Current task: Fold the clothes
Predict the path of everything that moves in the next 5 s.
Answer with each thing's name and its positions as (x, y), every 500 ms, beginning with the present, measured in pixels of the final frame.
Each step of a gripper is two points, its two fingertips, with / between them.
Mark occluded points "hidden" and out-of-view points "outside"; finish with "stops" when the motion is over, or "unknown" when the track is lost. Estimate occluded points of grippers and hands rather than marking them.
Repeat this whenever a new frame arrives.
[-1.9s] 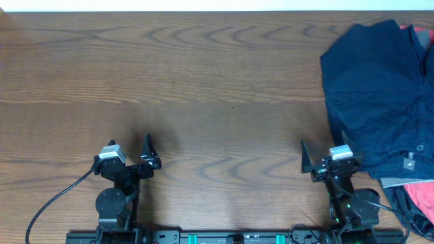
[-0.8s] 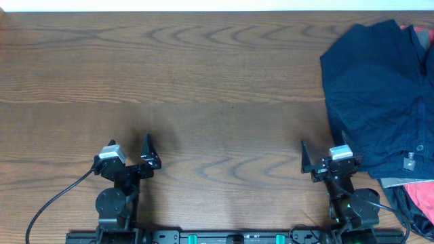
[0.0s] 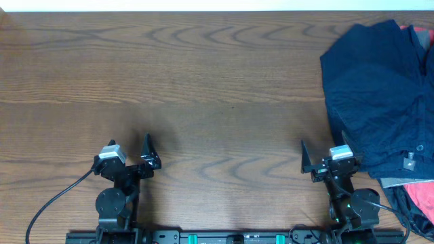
navy blue shorts: (384, 99) (384, 99) (384, 99) (384, 99) (384, 99) (384, 99) (384, 99) (383, 100) (334, 106) (285, 112) (279, 114)
robot's left gripper: (115, 141)/(148, 135) (115, 141)/(148, 135) (115, 141)/(148, 135) (120, 140)/(152, 136) (123, 146)/(156, 139) (126, 146)/(159, 138) (127, 146)/(160, 138) (127, 146)/(160, 138) (127, 145)/(160, 137) (127, 143)/(160, 134) (154, 150)/(180, 138)
robot's right gripper: (303, 141)/(340, 132) (303, 141)/(340, 132) (303, 141)/(340, 132) (302, 140)/(339, 133) (309, 132)/(346, 128) (314, 112)/(348, 111) (325, 119)/(352, 119) (344, 123)/(344, 123) (283, 102)/(283, 102) (199, 116)/(217, 109) (290, 104)/(326, 106)

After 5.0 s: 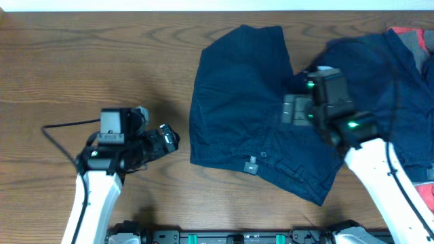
navy blue shorts: (279, 114) (261, 114) (243, 114) (204, 112) (192, 112) (192, 112) (191, 113) (194, 116) (197, 120) (212, 118) (224, 110)
robot's left gripper: (154, 150)/(180, 138) (193, 162)/(213, 154) (157, 130)/(158, 130) (123, 156)/(150, 134) (152, 195)/(176, 170) (159, 212)/(174, 182) (163, 194)/(164, 193) (167, 207)/(167, 206) (166, 197)/(166, 197) (171, 188)/(172, 187) (152, 156)/(153, 155)
robot's right gripper: (290, 104)/(326, 106) (311, 112)/(348, 119) (313, 117)/(350, 123) (306, 125)/(342, 131) (295, 138)/(327, 152) (295, 144)/(324, 164) (294, 151)/(323, 172) (284, 149)/(301, 164) (301, 165)/(301, 165) (339, 133)/(339, 133) (305, 67)/(305, 67)

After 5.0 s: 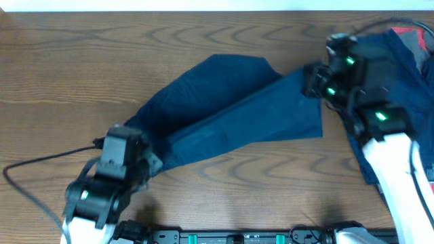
navy blue shorts: (224, 110) (213, 107) (206, 106) (206, 106) (206, 107) (201, 113) (190, 127) (203, 129) (212, 134) (229, 139) (229, 139)
robot's left gripper: (152, 156)/(153, 155) (139, 127)/(140, 125) (118, 144)/(132, 115) (132, 154)/(145, 126) (143, 143)/(146, 138) (138, 137)/(138, 136) (157, 112)/(158, 112) (183, 113)/(183, 113) (223, 120)/(224, 120) (197, 101)/(216, 93) (187, 91)/(205, 85)
robot's right gripper: (305, 67)/(305, 67) (271, 52)/(271, 52) (247, 60)/(275, 59) (223, 98)/(243, 94) (212, 117)/(228, 111) (218, 126)/(222, 125) (176, 160)/(181, 157) (251, 138)/(258, 137) (251, 151)/(259, 150) (278, 142)/(292, 142) (247, 139)/(260, 136)

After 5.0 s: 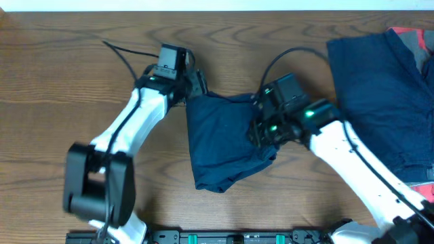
navy blue shorts: (229, 139) (229, 149) (235, 148) (241, 147) (245, 149) (222, 122) (118, 104) (102, 102) (113, 100) stops
robot's left gripper: (187, 91)/(205, 85) (180, 133)/(199, 128) (175, 150)/(198, 144) (189, 118)/(217, 111) (222, 132)/(242, 131) (196, 114)/(197, 114) (72, 108)/(72, 108) (71, 125)/(79, 96) (108, 125)/(130, 101) (157, 125)/(188, 117) (165, 107)/(196, 105)
robot's right gripper: (247, 139)/(260, 136) (253, 168)/(267, 166) (256, 117)/(274, 116) (258, 122)/(286, 120) (273, 119)/(304, 118) (279, 126)/(311, 125) (281, 126)/(312, 126) (280, 126)/(314, 126) (299, 117)/(329, 127) (314, 129)/(344, 143) (312, 142)/(343, 156)

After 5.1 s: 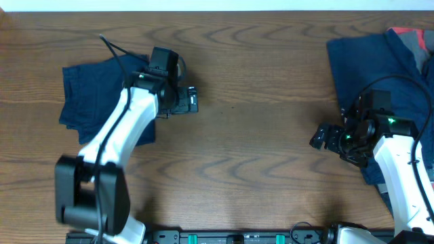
navy blue shorts: (110, 99) (99, 95) stops
robot's left gripper: (162, 108)/(192, 105) (134, 116)/(162, 107) (153, 120)/(184, 116) (145, 143)/(181, 141) (137, 153)/(171, 151) (136, 153)/(171, 150) (136, 153)/(171, 150) (136, 153)/(171, 150) stops
robot's right gripper: (312, 142)/(343, 156) (312, 142)/(343, 156) (313, 143)/(344, 157) (317, 143)/(350, 155) (333, 150)/(369, 158) (326, 168)/(361, 179) (323, 147)/(359, 150) (309, 140)/(346, 133) (307, 142)/(343, 134) stops

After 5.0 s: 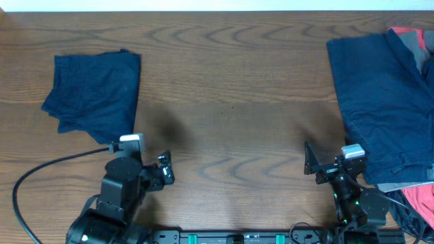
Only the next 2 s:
robot's left gripper: (134, 156)/(169, 153) (109, 179)/(141, 166) (108, 136)/(144, 132) (120, 137)/(155, 138) (120, 137)/(156, 138)

